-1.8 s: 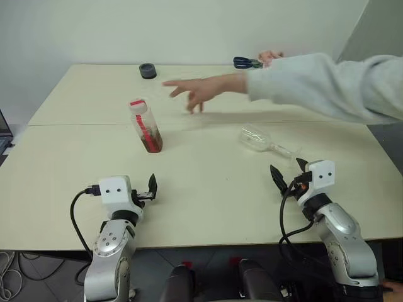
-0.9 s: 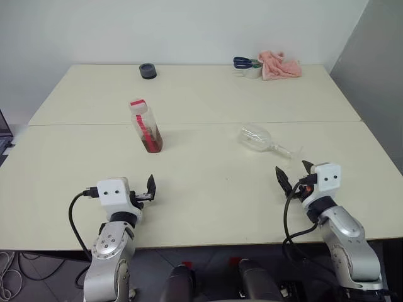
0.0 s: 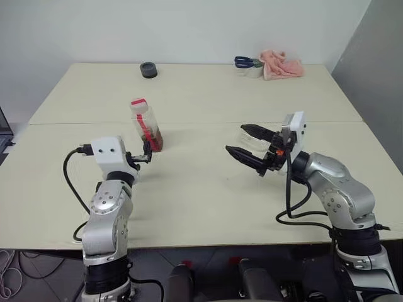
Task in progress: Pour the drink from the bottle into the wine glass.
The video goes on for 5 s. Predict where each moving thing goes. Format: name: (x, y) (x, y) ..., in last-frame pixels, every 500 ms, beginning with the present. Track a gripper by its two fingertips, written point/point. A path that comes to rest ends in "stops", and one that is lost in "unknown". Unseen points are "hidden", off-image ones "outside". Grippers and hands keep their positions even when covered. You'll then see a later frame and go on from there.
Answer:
clear drink bottle with red stripe: (147, 128) (147, 128) (147, 128) (174, 131) (208, 135) (220, 138) (217, 140) (216, 140) (219, 138) (216, 140) (214, 158)
white bottle cap with red stripe: (139, 106) (139, 106) (139, 106) (169, 109) (208, 112) (222, 116) (219, 118) (219, 117) (221, 116) (219, 117) (215, 133)
left gripper: (111, 142)/(148, 138) (120, 126)/(155, 123) (127, 116)/(161, 114) (159, 117)/(188, 120) (197, 121)/(220, 129) (211, 122)/(233, 132) (210, 122)/(232, 132) (208, 123)/(230, 134) (210, 122)/(232, 133) (208, 124)/(230, 134) (215, 140)/(230, 154)
right gripper: (225, 147)/(241, 126) (222, 145)/(238, 124) (224, 140)/(242, 120) (219, 131)/(238, 113) (212, 120)/(232, 105) (214, 114)/(227, 105) (217, 114)/(222, 108) (206, 122)/(219, 107) (207, 118)/(221, 105) (207, 117)/(218, 107) (217, 136)/(221, 115)

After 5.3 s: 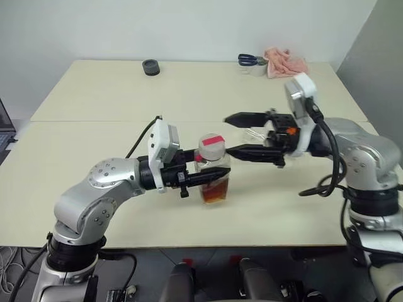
clear drink bottle with red stripe: (213, 172) (210, 160) (214, 158) (211, 167) (206, 180) (209, 158) (213, 158) (215, 160) (215, 170) (214, 171) (212, 162)
white bottle cap with red stripe: (212, 145) (209, 134) (214, 132) (212, 140) (206, 152) (208, 132) (213, 131) (214, 134) (215, 143) (213, 142) (211, 133)
left gripper: (220, 152)/(230, 169) (212, 138)/(227, 153) (215, 137)/(230, 152) (216, 147)/(228, 165) (216, 160)/(224, 183) (212, 137)/(226, 153) (215, 138)/(230, 153) (218, 140)/(232, 156) (223, 152)/(234, 171) (223, 153)/(233, 173) (219, 142)/(231, 160)
right gripper: (225, 150)/(224, 120) (213, 139)/(226, 115) (201, 132)/(212, 117) (208, 138)/(210, 117) (220, 149)/(213, 116) (207, 140)/(223, 114) (197, 132)/(212, 112) (201, 134)/(208, 117) (208, 148)/(205, 127) (214, 151)/(208, 121) (210, 142)/(213, 110)

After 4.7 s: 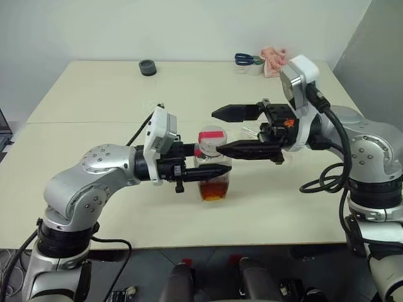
clear drink bottle with red stripe: (213, 167) (212, 158) (212, 153) (211, 152) (209, 156) (202, 162) (207, 157) (206, 153) (177, 137) (129, 123) (110, 128)
white bottle cap with red stripe: (212, 138) (210, 130) (209, 125) (208, 123) (210, 110) (243, 97) (319, 149) (331, 172) hidden hidden hidden
left gripper: (222, 148)/(232, 168) (218, 138)/(230, 155) (215, 132)/(229, 148) (215, 131)/(229, 146) (213, 135)/(227, 150) (203, 142)/(220, 156) (206, 136)/(224, 149) (205, 132)/(223, 145) (168, 118)/(191, 126) (113, 108)/(138, 109) (91, 115)/(118, 113)
right gripper: (216, 148)/(211, 115) (206, 137)/(214, 107) (200, 128)/(213, 105) (199, 125)/(208, 108) (202, 115)/(209, 96) (235, 99)/(245, 86) (311, 148)/(326, 144) (319, 164)/(345, 163) (277, 147)/(298, 135) (233, 148)/(246, 126) (213, 155)/(224, 130)

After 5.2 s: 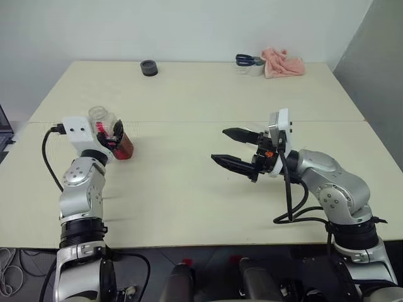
clear drink bottle with red stripe: (111, 133) (111, 133) (111, 133) (111, 133) (111, 133) (110, 134) (107, 136) (105, 137) (107, 137) (100, 140) (100, 139)
white bottle cap with red stripe: hidden hidden hidden hidden (338, 170) (337, 169) (334, 169) (332, 168) (333, 170) (327, 167) (328, 167)
clear wine glass: (269, 142) (269, 142) (269, 142) (269, 142) (269, 142) (256, 135) (234, 124) (217, 118) (232, 131) (225, 124) (196, 119)
left gripper: (93, 121)/(120, 120) (96, 151)/(131, 148) (124, 174)/(160, 179) (166, 172)/(193, 187) (208, 170)/(226, 195) (204, 174)/(223, 197) (184, 181)/(207, 197) (166, 187)/(194, 198) (164, 186)/(192, 197) (155, 187)/(184, 195) (145, 183)/(175, 190)
right gripper: (211, 155)/(222, 131) (224, 159)/(237, 136) (246, 154)/(260, 132) (261, 154)/(270, 136) (276, 155)/(281, 140) (264, 147)/(267, 141) (238, 140)/(243, 136) (218, 136)/(224, 133) (226, 148)/(233, 145) (215, 146)/(224, 143) (191, 138)/(199, 135)

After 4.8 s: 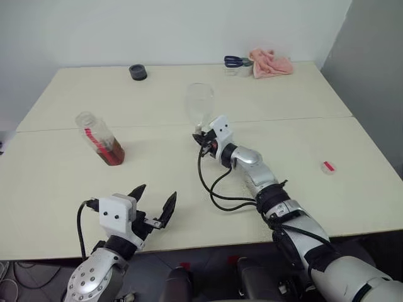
clear drink bottle with red stripe: (101, 139) (100, 140) (100, 140) (104, 138) (106, 137) (106, 137) (106, 137) (108, 135) (111, 134) (125, 120) (148, 91)
clear wine glass: (200, 115) (190, 126) (194, 126) (197, 127) (198, 127) (199, 127) (199, 127) (201, 126) stops
left gripper: (146, 184)/(176, 191) (143, 182)/(174, 189) (144, 180)/(174, 187) (125, 182)/(157, 182) (100, 167)/(136, 164) (88, 153)/(126, 149) (82, 147)/(120, 144) (86, 135)/(123, 133) (95, 129)/(124, 128) (117, 112)/(137, 116) (149, 80)/(155, 94)
right gripper: (192, 135)/(200, 131) (190, 144)/(196, 141) (184, 151)/(202, 139) (215, 159)/(230, 143) (209, 165)/(219, 139) (205, 164)/(215, 135) (204, 159)/(213, 130) (205, 159)/(215, 130) (209, 155)/(221, 128) (213, 146)/(228, 120) (216, 132)/(234, 110)

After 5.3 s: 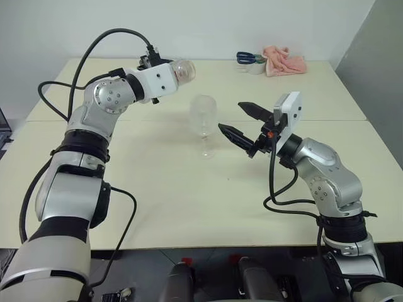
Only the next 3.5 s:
clear drink bottle with red stripe: (161, 74) (166, 81) (164, 77) (163, 74) (161, 70) (161, 69) (168, 69) (150, 71)
left gripper: (167, 60)/(166, 82) (178, 68)/(171, 88) (175, 64)/(169, 85) (175, 62)/(168, 82) (175, 59)/(166, 79) (175, 56)/(167, 77) (179, 55)/(173, 77) (144, 63)/(163, 71)
right gripper: (218, 124)/(238, 103) (217, 125)/(237, 104) (217, 126)/(237, 105) (217, 126)/(237, 105) (217, 126)/(237, 105) (217, 126)/(237, 105) (217, 126)/(237, 105) (216, 132)/(235, 109)

